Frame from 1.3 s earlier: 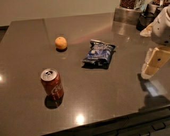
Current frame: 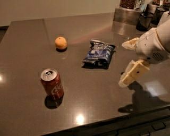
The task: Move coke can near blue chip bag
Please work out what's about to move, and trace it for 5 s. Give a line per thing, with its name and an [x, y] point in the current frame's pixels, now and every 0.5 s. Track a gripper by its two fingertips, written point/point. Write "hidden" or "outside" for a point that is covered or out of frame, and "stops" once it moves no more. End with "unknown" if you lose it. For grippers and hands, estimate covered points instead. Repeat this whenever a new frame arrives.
red Coca-Cola can: [52, 84] [52, 84] [52, 84] [52, 84] [52, 84] [52, 84] [52, 84] [52, 84] [55, 84] [71, 73] [84, 66]
white robot gripper with yellow fingers: [122, 45]/[121, 85] [117, 46]/[117, 87] [113, 47]/[113, 88] [97, 47]/[95, 89] [80, 50]/[75, 92] [70, 55]/[65, 98] [58, 58]/[52, 102] [48, 65]/[44, 95] [47, 69]/[43, 88] [63, 60]/[60, 74] [79, 52]/[74, 65]

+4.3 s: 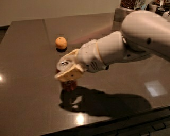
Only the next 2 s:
red Coca-Cola can: [67, 75] [79, 68] [85, 65] [88, 64] [90, 62]
white robot gripper with yellow fingers: [58, 62]/[56, 77] [74, 55]/[70, 68] [81, 51]/[76, 64] [84, 50]/[79, 63] [87, 49]/[82, 61]

